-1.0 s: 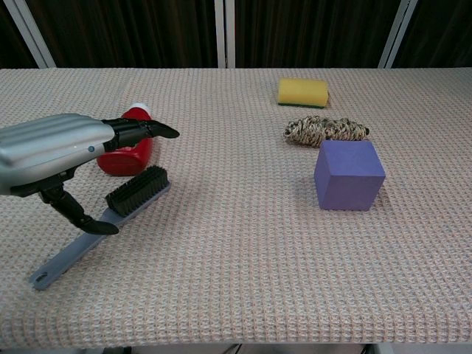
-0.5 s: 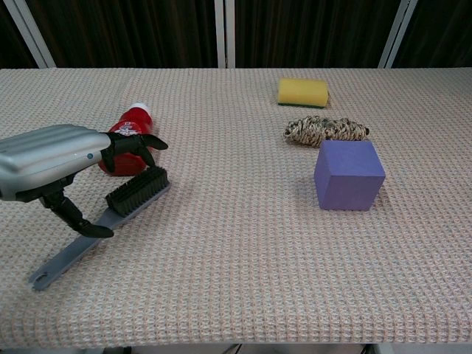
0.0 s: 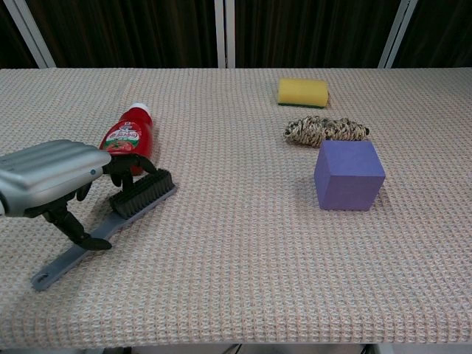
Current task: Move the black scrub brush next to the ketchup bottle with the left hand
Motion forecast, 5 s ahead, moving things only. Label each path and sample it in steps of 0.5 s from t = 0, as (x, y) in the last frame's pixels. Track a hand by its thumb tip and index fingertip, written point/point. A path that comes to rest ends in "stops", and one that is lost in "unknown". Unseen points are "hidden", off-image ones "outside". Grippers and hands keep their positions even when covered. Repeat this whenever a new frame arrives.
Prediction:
grey scrub brush with black bristles: (111, 224) (116, 226) (113, 223) (107, 206) (109, 176) (127, 90) (190, 65) (215, 105) (222, 142) stops
five-fingered robot hand: (111, 246)/(156, 173) (132, 247)/(164, 175) (125, 243)/(154, 178) (124, 218)/(142, 178) (132, 182)/(142, 155) (151, 96)/(160, 60) (209, 70)/(212, 46) (232, 111)/(237, 88) (244, 106)/(246, 58) (227, 80)/(228, 22) outside

